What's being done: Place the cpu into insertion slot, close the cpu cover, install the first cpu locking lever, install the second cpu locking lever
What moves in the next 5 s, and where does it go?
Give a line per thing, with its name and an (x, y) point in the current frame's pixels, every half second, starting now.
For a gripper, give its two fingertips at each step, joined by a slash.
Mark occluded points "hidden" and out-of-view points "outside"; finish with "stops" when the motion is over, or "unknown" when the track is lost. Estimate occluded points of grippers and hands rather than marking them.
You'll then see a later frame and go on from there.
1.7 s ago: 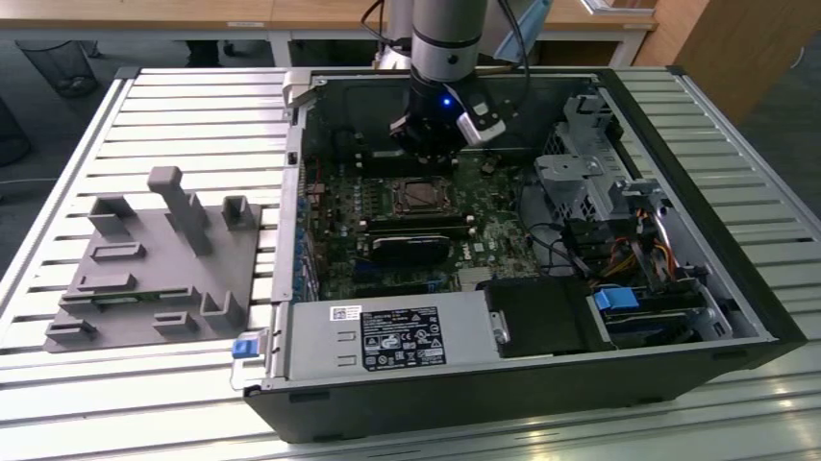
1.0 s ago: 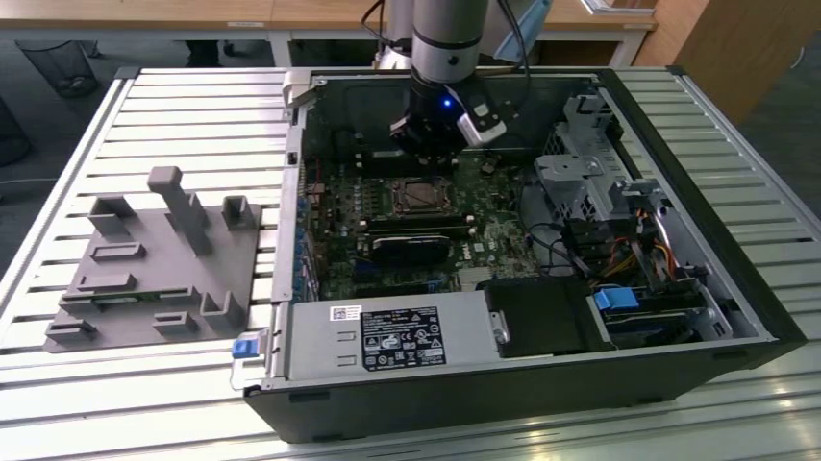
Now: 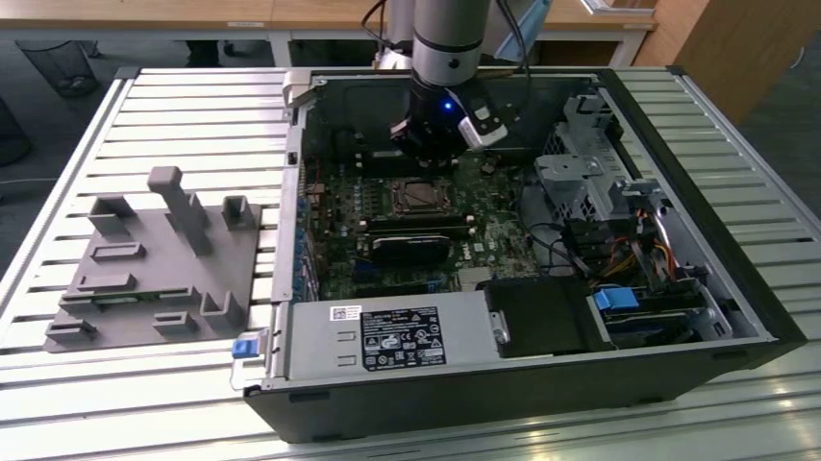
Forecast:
gripper: (430, 182)/(429, 182) (431, 184)/(429, 184) (431, 184)/(429, 184) (432, 179)/(430, 179) (432, 177)/(431, 178) (433, 182)/(431, 182) (433, 185)/(432, 185) (434, 183)/(433, 183) (435, 189)/(434, 189) (436, 194)/(435, 194) (437, 198)/(435, 198)

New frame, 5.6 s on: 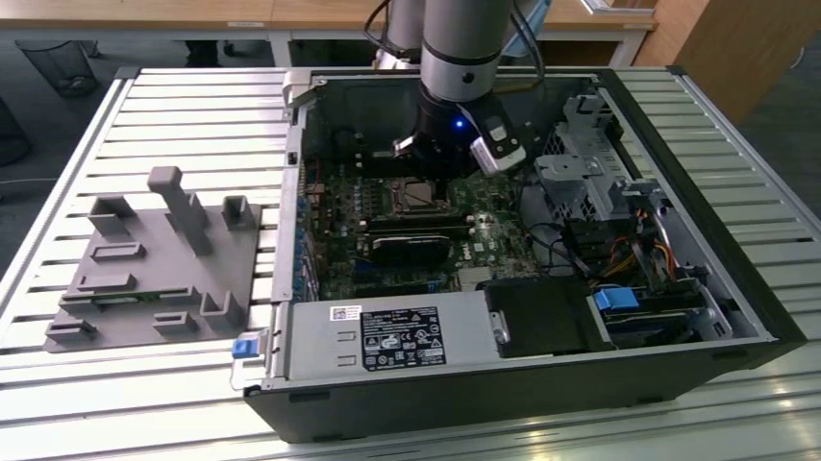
gripper: (438, 203)/(437, 203) (439, 207)/(437, 207) (433, 208)/(432, 208) (422, 209)/(421, 209) (418, 209)/(416, 209) (416, 209)/(414, 209) (411, 211)/(410, 211) (407, 213)/(406, 214) stops

